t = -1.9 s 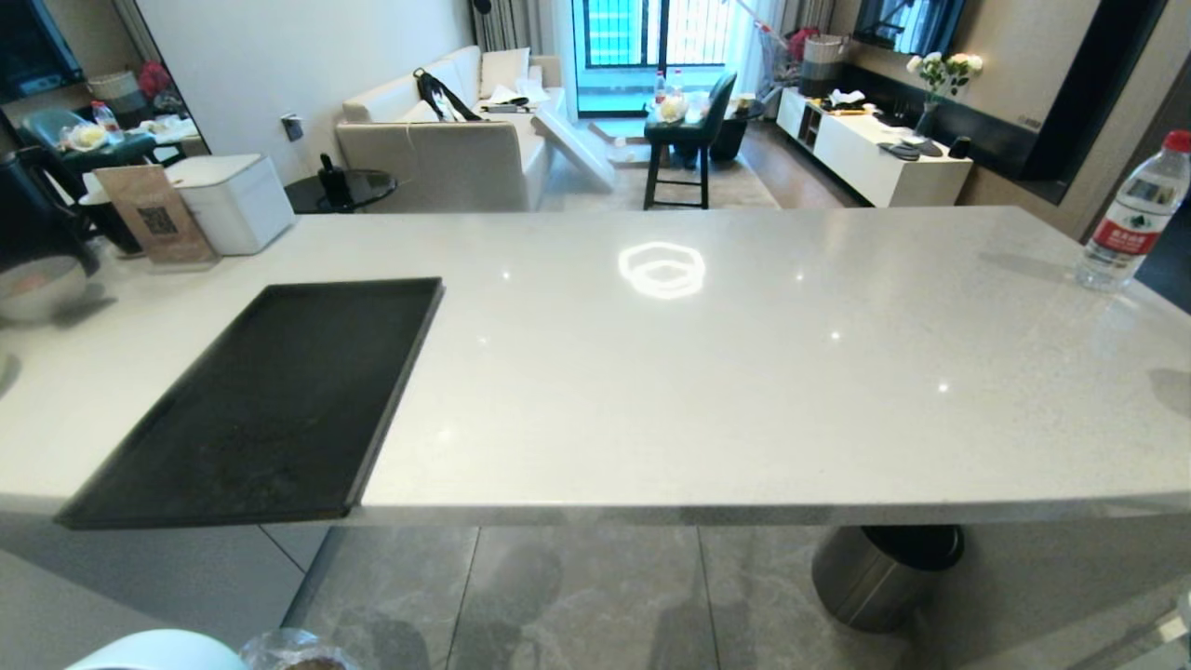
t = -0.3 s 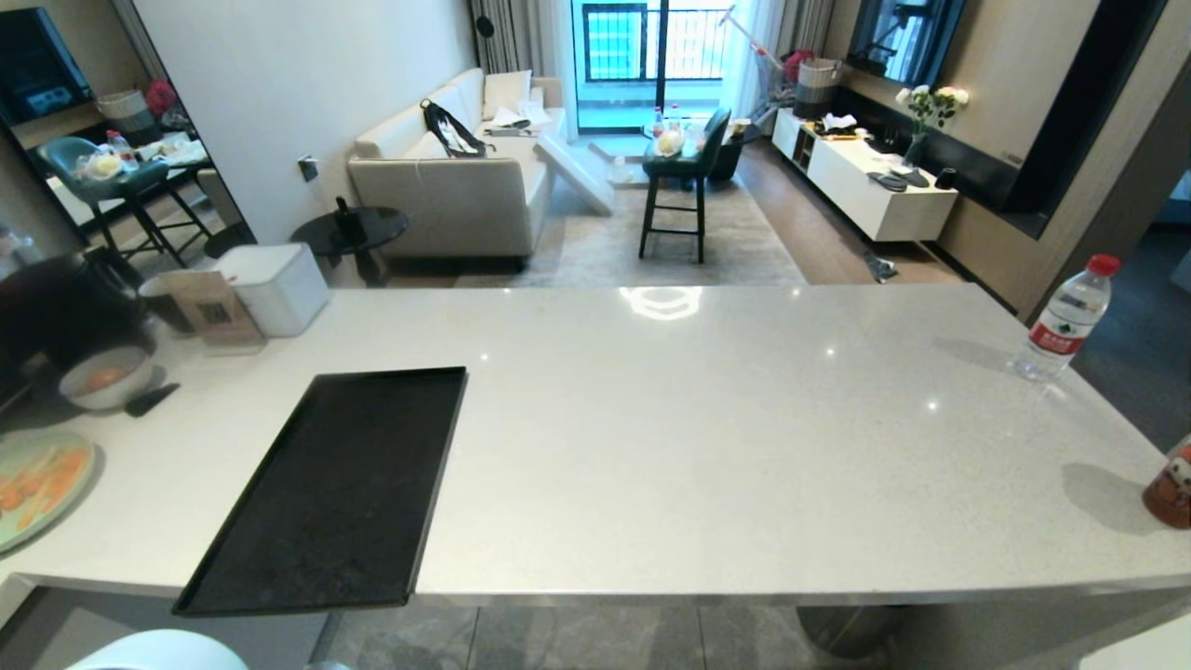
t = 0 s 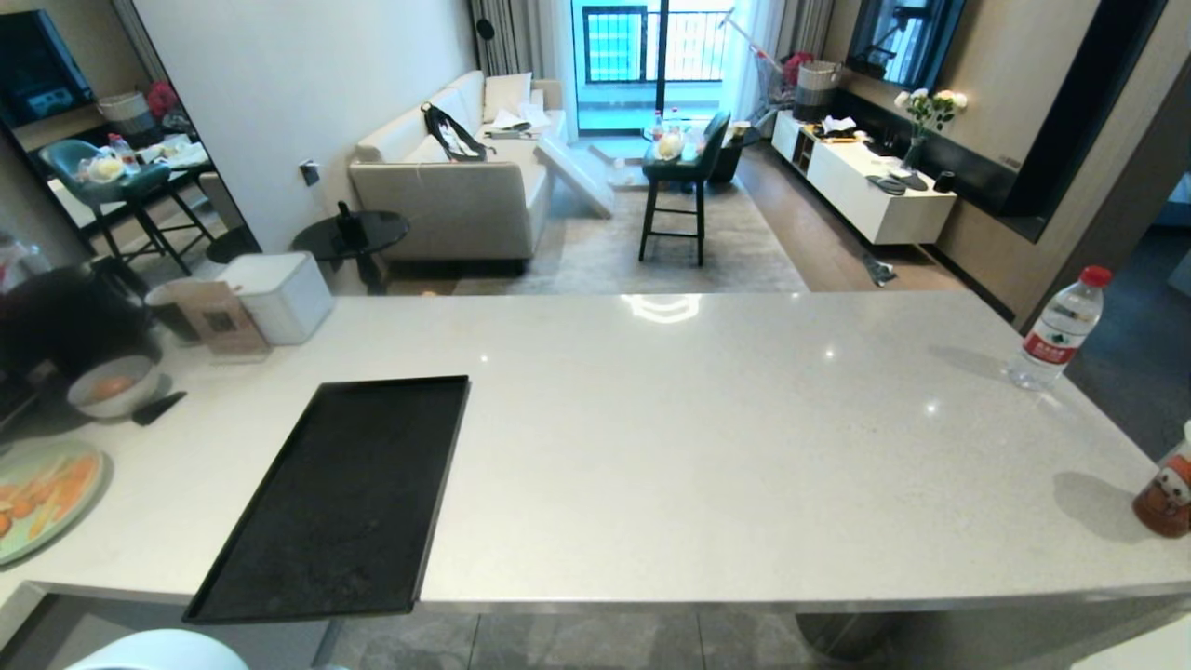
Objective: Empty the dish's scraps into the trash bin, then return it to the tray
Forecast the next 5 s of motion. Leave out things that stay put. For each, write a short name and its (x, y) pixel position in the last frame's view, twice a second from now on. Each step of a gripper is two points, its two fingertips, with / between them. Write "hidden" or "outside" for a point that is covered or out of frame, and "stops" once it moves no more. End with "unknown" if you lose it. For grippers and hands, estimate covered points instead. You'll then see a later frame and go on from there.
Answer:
light blue bowl: (154, 663) (154, 663) (154, 663) (155, 662) (155, 655) (156, 648) (169, 628) (258, 535) (312, 489) (333, 470) (335, 476)
robot's left gripper: outside outside outside outside outside outside (106, 622)/(110, 622) (207, 523)/(210, 523) (284, 487)/(287, 486) (301, 473)/(303, 473) (302, 487)/(304, 487)

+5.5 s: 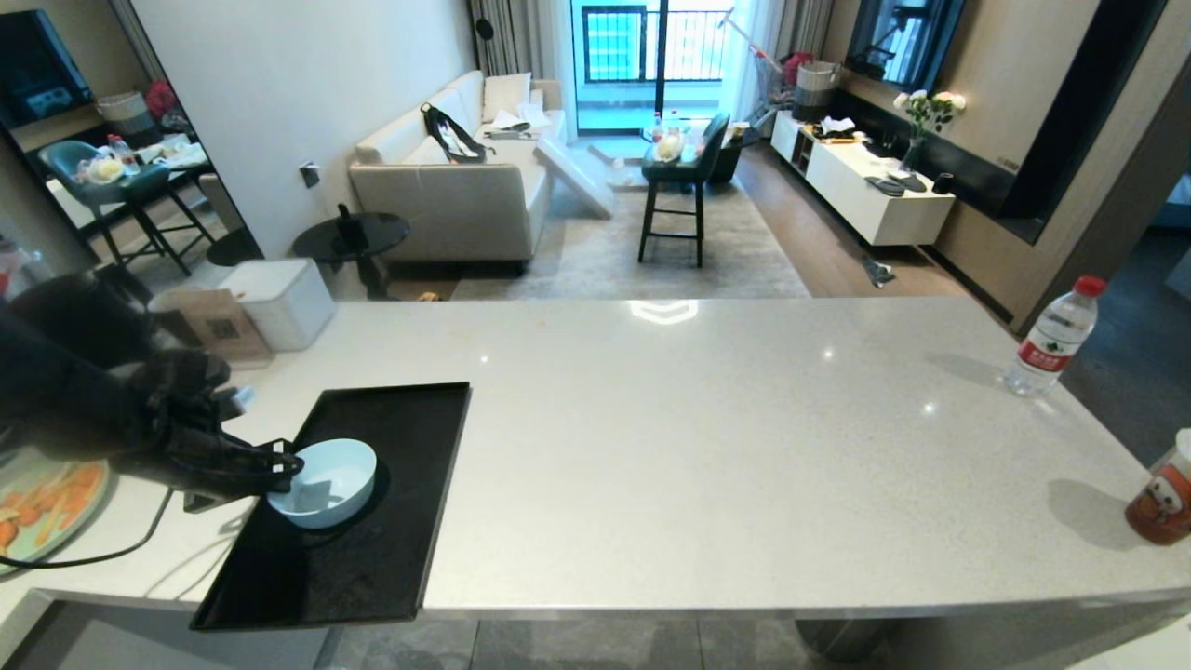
robot's left gripper: (288, 492)/(290, 491) (275, 493)/(318, 477) (229, 418)/(296, 398) (155, 361)/(203, 351) (163, 396)/(165, 395) (191, 428)/(194, 428) (260, 449)/(262, 450) (251, 610)/(253, 612) outside outside outside

